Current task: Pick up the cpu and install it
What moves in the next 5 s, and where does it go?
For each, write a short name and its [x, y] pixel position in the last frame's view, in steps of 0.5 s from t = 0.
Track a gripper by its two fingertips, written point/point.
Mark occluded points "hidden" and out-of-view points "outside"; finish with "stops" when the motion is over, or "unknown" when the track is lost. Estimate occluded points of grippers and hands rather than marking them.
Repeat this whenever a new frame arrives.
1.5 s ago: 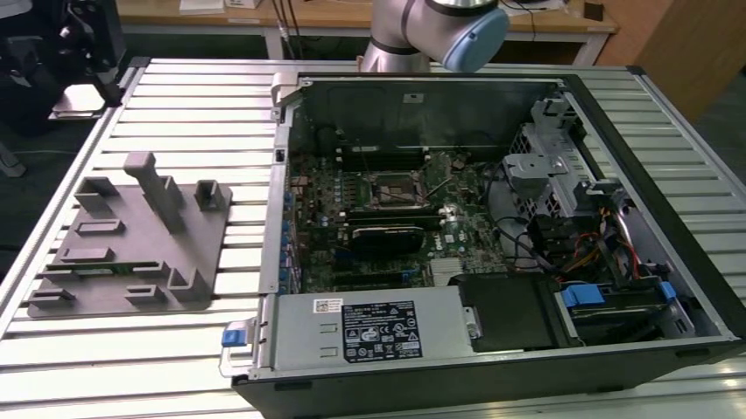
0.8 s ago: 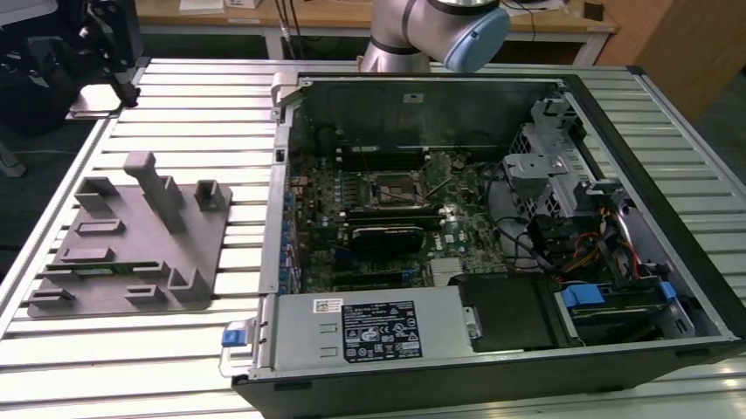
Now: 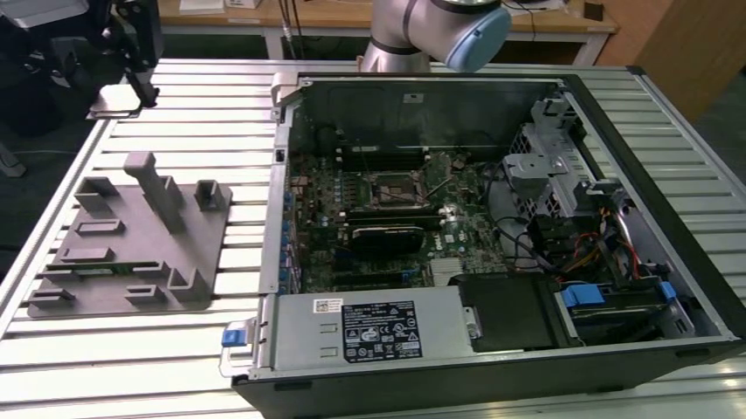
square silver CPU chip: [115, 101] [127, 101] [139, 101] [151, 101] [163, 101] [175, 101] [186, 101] [197, 100] [209, 100] [220, 100] [231, 100]
gripper: [145, 103]/[97, 105] [157, 103]/[110, 105] [169, 103]/[122, 105] [180, 103]/[133, 105] [191, 102]/[144, 105] [202, 102]/[155, 105] [213, 102]/[167, 105] [224, 102]/[178, 105] [235, 102]/[189, 104] [246, 102]/[200, 104] [257, 102]/[211, 104]

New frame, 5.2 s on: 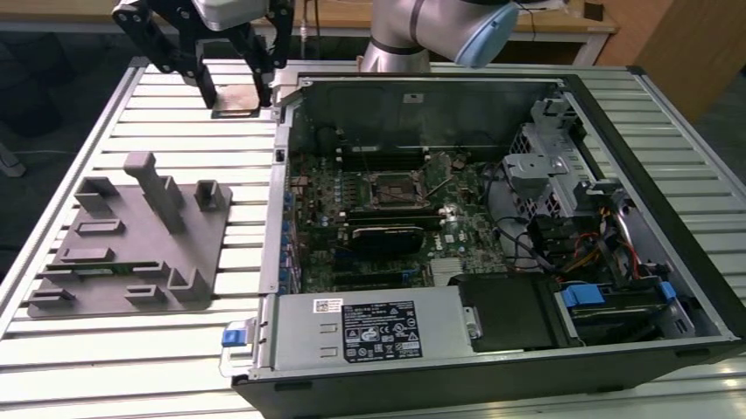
square silver CPU chip: [235, 100] [248, 100] [260, 100] [273, 100] [287, 100] [301, 100] [315, 99] [327, 99] [339, 99] [350, 99] [361, 99]
gripper: [261, 102]/[215, 104] [273, 102]/[228, 104] [284, 102]/[239, 104] [296, 102]/[251, 104] [308, 102]/[264, 104] [322, 102]/[278, 104] [336, 102]/[291, 104] [348, 102]/[304, 104] [359, 102]/[315, 104] [371, 102]/[327, 104] [382, 102]/[338, 104]

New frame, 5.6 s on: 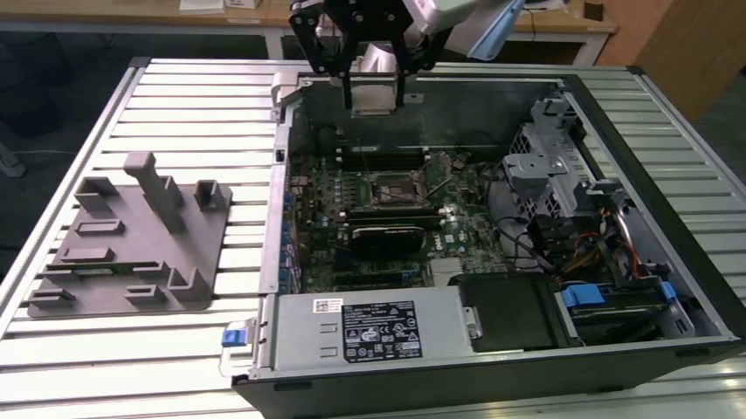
square silver CPU chip: [374, 99] [377, 104] [380, 108] [382, 114] [382, 117] [383, 120] [385, 123] [388, 127] [390, 131] [391, 135] [393, 139]
gripper: [392, 102]/[348, 104] [398, 103]/[355, 105] [400, 109]/[358, 111] [401, 116]/[359, 118] [400, 119]/[360, 121] [400, 122]/[361, 124] [402, 126]/[364, 128] [404, 130]/[366, 131] [406, 133]/[369, 135] [407, 137]/[371, 139] [408, 141]/[373, 142]

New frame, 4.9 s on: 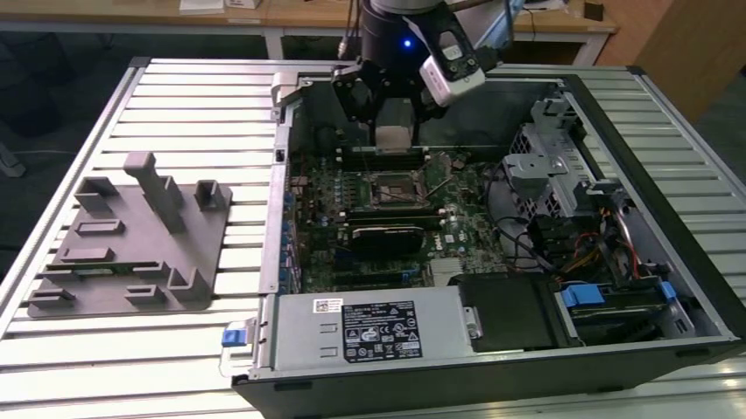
square silver CPU chip: [393, 139] [394, 142] [394, 145] [395, 148] [398, 151] [400, 155] [402, 158] stops
gripper: [408, 140]/[373, 141] [409, 143]/[374, 145] [409, 146]/[375, 147] [409, 148]/[376, 150] [411, 152]/[379, 153] [413, 156]/[381, 157] [415, 159]/[383, 161] [417, 162]/[385, 163] stops

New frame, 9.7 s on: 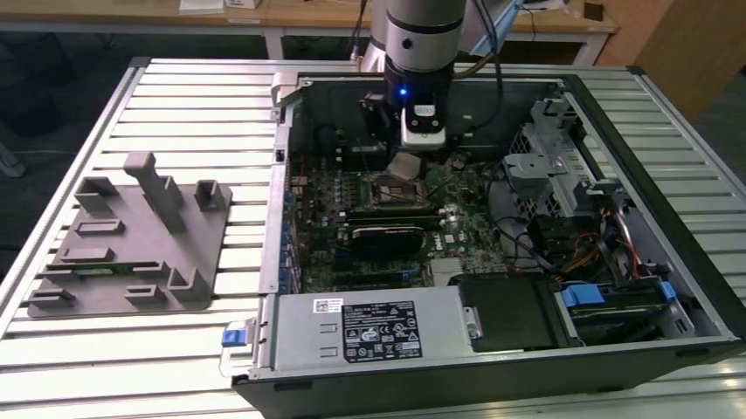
gripper: [420, 174]/[392, 162] [419, 175]/[393, 162] [419, 177]/[394, 162] [418, 178]/[395, 162] [418, 180]/[396, 162] [417, 181]/[397, 162] [416, 183]/[399, 163] [414, 184]/[400, 163] [413, 186]/[401, 164] stops

